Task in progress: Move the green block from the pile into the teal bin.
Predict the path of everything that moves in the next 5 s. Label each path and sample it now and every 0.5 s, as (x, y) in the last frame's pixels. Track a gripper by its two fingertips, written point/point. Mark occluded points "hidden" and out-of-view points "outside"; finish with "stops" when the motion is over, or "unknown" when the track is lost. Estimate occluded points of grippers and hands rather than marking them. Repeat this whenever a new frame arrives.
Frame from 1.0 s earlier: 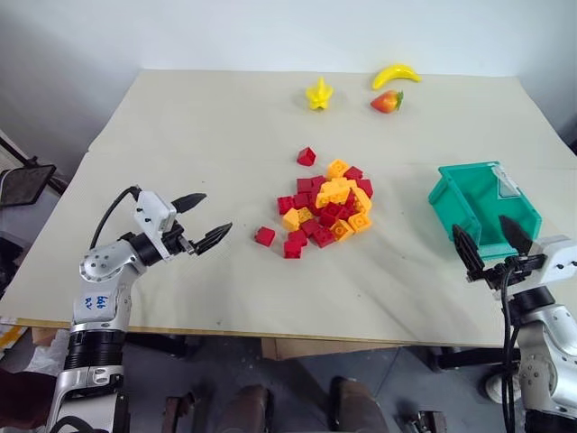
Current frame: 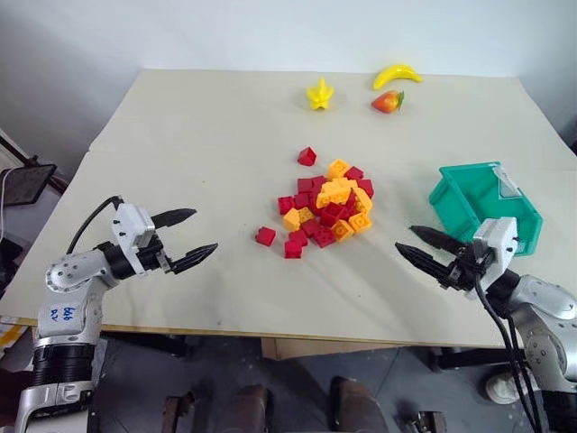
long yellow block: (333, 196) (327, 197) (308, 165) (308, 154) (317, 154) (313, 154) (311, 154) (308, 153) stops
small yellow block: (338, 170) (335, 169) (329, 148) (330, 143) (338, 144) (334, 144) (331, 144) (329, 143) (327, 142) stops
long yellow block: (339, 187) (334, 186) (334, 169) (335, 164) (343, 165) (339, 165) (336, 164) (334, 163) (331, 163) stops
red block: (353, 175) (351, 174) (354, 164) (356, 161) (364, 163) (360, 163) (357, 162) (354, 161) (352, 161) (350, 161) hidden
left gripper: (197, 211)/(218, 244) (207, 213)/(229, 248) (208, 209)/(232, 242) (212, 207)/(235, 239) (202, 209)/(226, 241) (201, 205)/(226, 237) (207, 206)/(231, 237) stops
right gripper: (395, 244)/(409, 227) (313, 217)/(320, 212) (336, 182)/(340, 178) (336, 194)/(340, 191) (378, 211)/(398, 194) (386, 207)/(414, 186) (349, 191)/(370, 170) (336, 185)/(346, 164) (329, 188)/(343, 166) (321, 191)/(339, 168) (314, 192)/(335, 170)

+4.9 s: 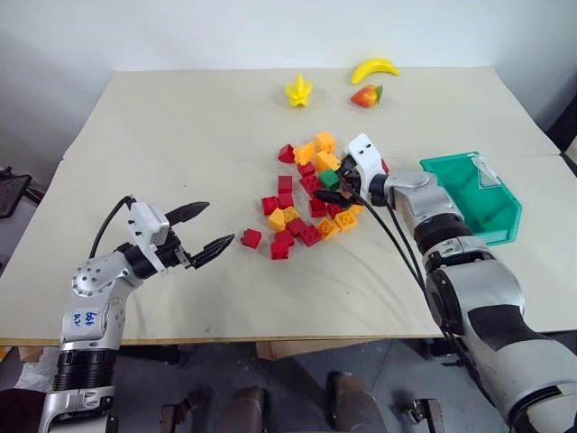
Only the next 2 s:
green block: (329, 179) (327, 180) (362, 145) (442, 163) (488, 215)
small yellow block: (325, 142) (324, 142) (331, 142) (334, 144) (336, 144)
long yellow block: (327, 161) (327, 161) (334, 164) (337, 165) (339, 165)
left gripper: (210, 203)/(235, 235) (210, 203)/(235, 235) (234, 198)/(256, 235) (264, 190)/(284, 230) (277, 183)/(297, 224)
right gripper: (314, 193)/(335, 170) (318, 187)/(334, 171) (356, 152)/(372, 138) (444, 163)/(466, 152) (481, 189)/(516, 180)

